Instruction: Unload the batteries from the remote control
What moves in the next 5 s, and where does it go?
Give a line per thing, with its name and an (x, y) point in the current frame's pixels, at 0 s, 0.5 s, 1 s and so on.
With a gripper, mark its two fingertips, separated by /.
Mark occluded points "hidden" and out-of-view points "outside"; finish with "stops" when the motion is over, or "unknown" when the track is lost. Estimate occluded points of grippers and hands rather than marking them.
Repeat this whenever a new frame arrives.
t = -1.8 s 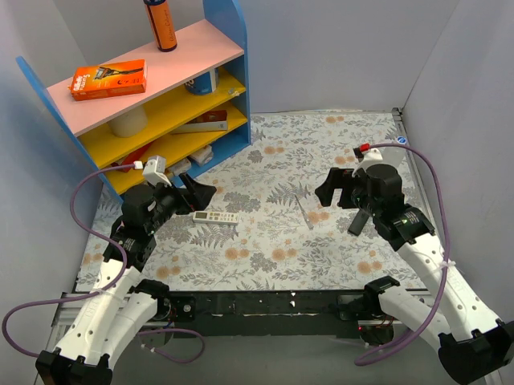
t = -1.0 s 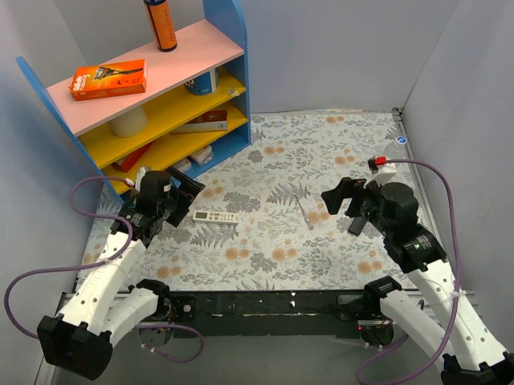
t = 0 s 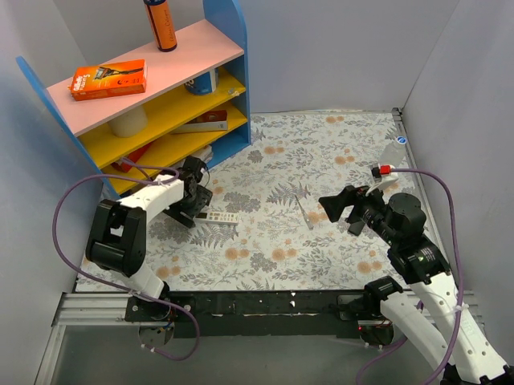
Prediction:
white remote control: (216, 217) (216, 218) (222, 229) (236, 225) (249, 220) (252, 221) (252, 222) (253, 213) (252, 207) (247, 212) (236, 207)
robot's left gripper: (192, 225)/(205, 206) (195, 227)/(204, 213) (201, 227)/(207, 218) (223, 212)/(228, 205) (237, 203)/(241, 200) (240, 202)/(242, 200) (239, 204)/(243, 200) (237, 206)/(245, 197) (240, 207)/(248, 196) (245, 201)/(246, 198) (229, 193)/(230, 190)
robot's right gripper: (320, 197)/(343, 192) (313, 204)/(334, 195) (305, 209)/(323, 200) (269, 228)/(280, 223) (257, 233)/(263, 225) (256, 236)/(258, 232) (257, 235)/(258, 233) (256, 220)/(262, 216) (258, 223)/(265, 218) (256, 226)/(263, 220) (250, 222)/(270, 213)

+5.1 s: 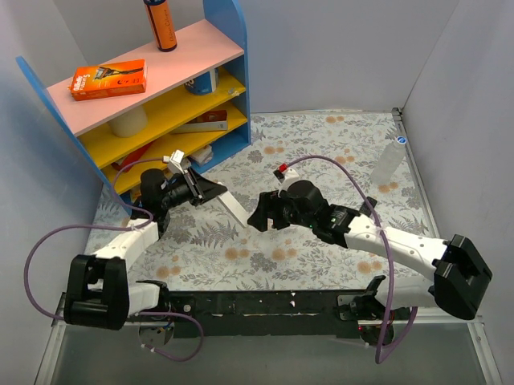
white remote control: (233, 205) (222, 213) (221, 213) (221, 213) (221, 214) (223, 215) (223, 217) (223, 220) (221, 227) (228, 232) (227, 233)
white battery cover: (243, 218) (235, 222) (234, 223) (234, 223) (235, 224) (240, 227) (246, 231) (252, 236) (257, 242) stops
robot's left gripper: (225, 189)/(226, 188) (212, 199)/(214, 198) (210, 200)/(213, 199) (211, 200)/(213, 199) (210, 199)/(212, 198) (211, 201)/(213, 199) (212, 203)/(214, 201) (212, 205)/(214, 203) (211, 212)/(214, 210) (222, 213)/(225, 211) (223, 214)/(225, 212)
robot's right gripper: (248, 220)/(267, 215) (233, 227)/(245, 229) (230, 227)/(241, 230) (226, 218)/(236, 223) (231, 219)/(236, 223) (233, 222)/(239, 224) (236, 224)/(243, 227) (246, 227)/(251, 230) (257, 225)/(264, 228) (283, 207)/(296, 206) (304, 221)/(316, 218)

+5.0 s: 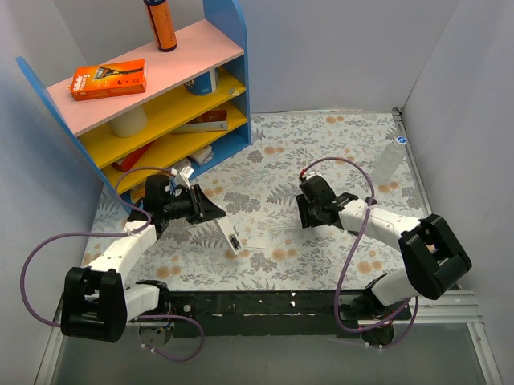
thin clear-handled screwdriver: (304, 212) (304, 212) (292, 221) (280, 235) (275, 241) (278, 237) (280, 233) (286, 230) stops
robot's left gripper: (222, 214)/(225, 213) (222, 215)/(225, 214) (222, 219)/(225, 217) (228, 203)/(232, 202) (234, 213)/(238, 212) (234, 217)/(238, 216) (228, 222)/(239, 220) (219, 214)/(241, 211) (207, 200)/(232, 197) (204, 200)/(229, 196) (202, 198)/(228, 194)
robot's right gripper: (304, 222)/(316, 219) (307, 222)/(309, 222) (298, 234)/(298, 234) (290, 241)/(290, 241) (280, 257)/(280, 257) (278, 255)/(278, 255) (285, 248)/(285, 248) (295, 242)/(295, 242) (309, 218)/(326, 218) (347, 216)/(366, 223) (351, 217)/(359, 219)

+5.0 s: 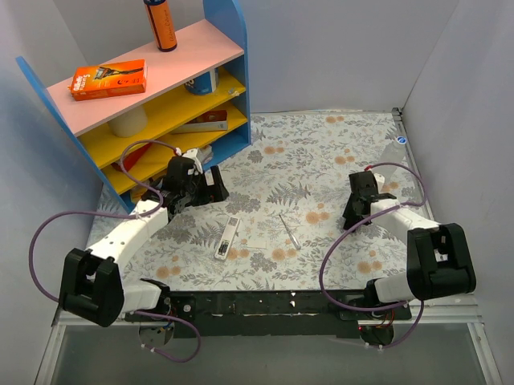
black remote control: (354, 212) (297, 208) (268, 213) (265, 214) (263, 213) (252, 212) (239, 218) (234, 219) stops
black battery cover: hidden hidden hidden hidden hidden (260, 227) (246, 232) (242, 232) (243, 230) hidden hidden
robot's left gripper: (202, 198)/(228, 193) (231, 194)/(248, 192) (252, 196)/(260, 196) (257, 195)/(259, 195) (256, 198)/(258, 196) (240, 197)/(248, 194) (227, 202)/(234, 198) (224, 206)/(231, 201) stops
robot's right gripper: (350, 216)/(358, 219) (297, 207)/(303, 207) (270, 220)/(271, 218) (266, 222)/(266, 220) (265, 223)/(266, 221) (265, 216)/(274, 214) (252, 221)/(264, 216) (235, 226)/(248, 221) (237, 230)/(240, 229) (238, 234)/(243, 232) (247, 241)/(251, 239)

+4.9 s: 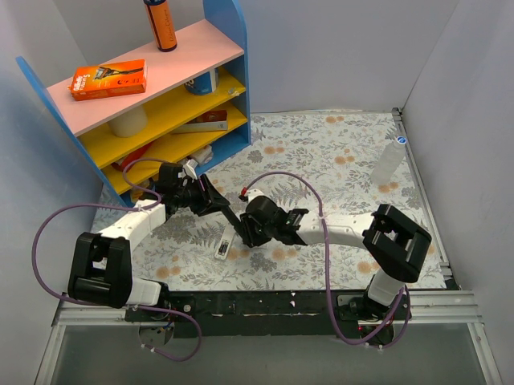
black remote control: (234, 221) (235, 221) (233, 219) (233, 218) (234, 218) (234, 220) (240, 211) (246, 202) (254, 210) (258, 216) (259, 215)
black battery cover: hidden (245, 234) (243, 233) (242, 230) (243, 230) (245, 232) (244, 238) (242, 244) stops
robot's left gripper: (221, 208)/(228, 203) (221, 207)/(228, 202) (219, 206)/(226, 201) (219, 206)/(226, 201) (219, 206)/(226, 201) (218, 206)/(226, 201) (218, 205)/(225, 200) (229, 184)/(238, 180) (246, 197)/(255, 193) (251, 204)/(260, 200) (249, 203)/(266, 196)
robot's right gripper: (245, 240)/(250, 238) (248, 241)/(250, 240) (242, 239)/(259, 232) (232, 220)/(249, 215) (238, 222)/(250, 218) (247, 233)/(257, 230) (246, 238)/(255, 235) (263, 227)/(274, 223) (286, 230)/(298, 226) (291, 232)/(304, 228) (293, 238)/(304, 235)

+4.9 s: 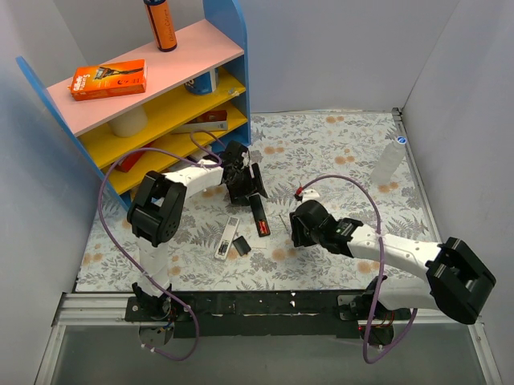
thin clear-handled screwdriver: (289, 231) (292, 231) (289, 223) (275, 221) (270, 214) (265, 207) (263, 202) (261, 204) (260, 205) (261, 200) (259, 206)
robot's left gripper: (249, 204)/(266, 197) (244, 190)/(262, 184) (246, 206)/(260, 202) (256, 214)/(265, 209) (262, 211)/(263, 211) (265, 205)/(266, 204) (266, 198)/(267, 197) (264, 200)/(264, 198) (262, 198)/(263, 197) (252, 208)/(262, 190) (207, 201)/(222, 188)
robot's right gripper: (293, 237)/(304, 234) (295, 241)/(298, 241) (289, 229)/(289, 229) (273, 226)/(273, 226) (265, 225)/(266, 225) (264, 223)/(272, 211) (267, 206)/(269, 203) (264, 212)/(272, 200) (268, 208)/(269, 207) (272, 207)/(273, 206) (266, 207)/(267, 206)

